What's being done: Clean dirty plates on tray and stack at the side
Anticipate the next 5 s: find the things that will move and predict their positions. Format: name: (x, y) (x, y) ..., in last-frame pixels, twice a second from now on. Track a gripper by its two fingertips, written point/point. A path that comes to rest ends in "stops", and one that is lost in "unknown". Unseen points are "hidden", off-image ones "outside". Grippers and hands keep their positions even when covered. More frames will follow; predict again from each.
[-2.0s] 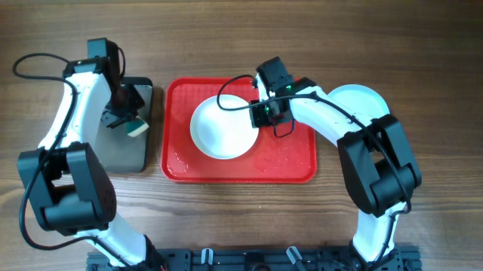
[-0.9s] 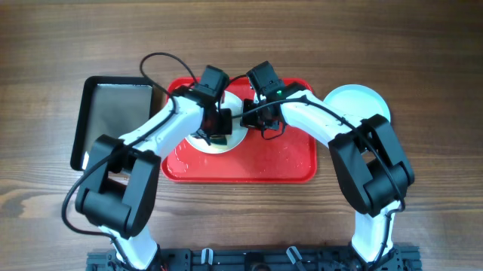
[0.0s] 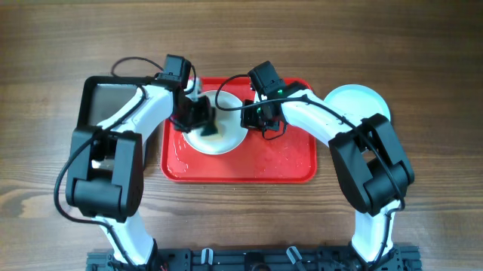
green and yellow sponge: (211, 129) (228, 105) (215, 112) (203, 119) (190, 126) (201, 120) (212, 117) (222, 128) (215, 126) (198, 122) (183, 112)
robot's left gripper: (213, 124)/(213, 124) (224, 104)/(224, 104) (201, 123)/(201, 123) (229, 136)/(229, 136) (185, 121)/(185, 121) (229, 127)/(229, 127) (194, 112)/(194, 112) (206, 147)/(206, 147) (223, 115)/(223, 115) (185, 137)/(185, 137) (170, 101)/(170, 101)

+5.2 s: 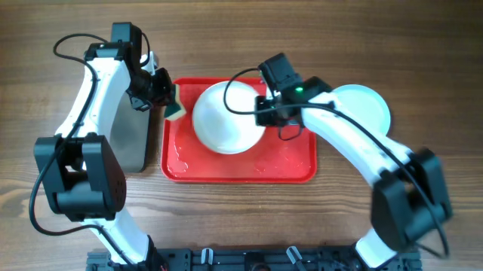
white plate: (229, 117) (273, 95) (275, 84) (293, 87) (310, 91) (328, 95) (353, 111) (353, 116) stops
green and yellow sponge: (174, 104) (174, 104) (174, 104) (174, 104) (174, 104) (174, 104) (166, 105) (150, 110) (127, 120) (114, 126) (114, 125)
robot's left gripper: (171, 101)/(171, 101) (172, 100)/(172, 100) (172, 100)/(172, 100) (172, 100)/(172, 100) (172, 100)/(172, 100) (172, 100)/(172, 100) (170, 100)/(170, 100) (130, 95)/(130, 95) (94, 122)/(124, 115) (89, 97)/(131, 89) (88, 94)/(131, 86)
robot's right gripper: (268, 116)/(268, 116) (307, 92)/(308, 92) (299, 87)/(299, 87) (289, 93)/(289, 92) (289, 105)/(289, 105) (369, 108)/(369, 108) (383, 133)/(384, 134) (356, 86)/(381, 96) (324, 91)/(349, 96) (331, 76)/(358, 81) (371, 86)/(420, 88)

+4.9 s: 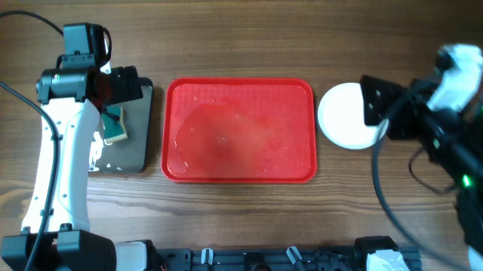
robot's left gripper: (88, 94)/(131, 86) (88, 94)/(131, 86) (88, 94)/(131, 86) (88, 94)/(131, 86) (59, 93)/(112, 84) (66, 127)/(119, 118) (108, 137)/(153, 136) (119, 143)/(160, 142) stops
robot's right gripper: (364, 79)/(412, 82) (372, 84)/(427, 77) (332, 140)/(374, 129) (329, 144)/(368, 134) stops

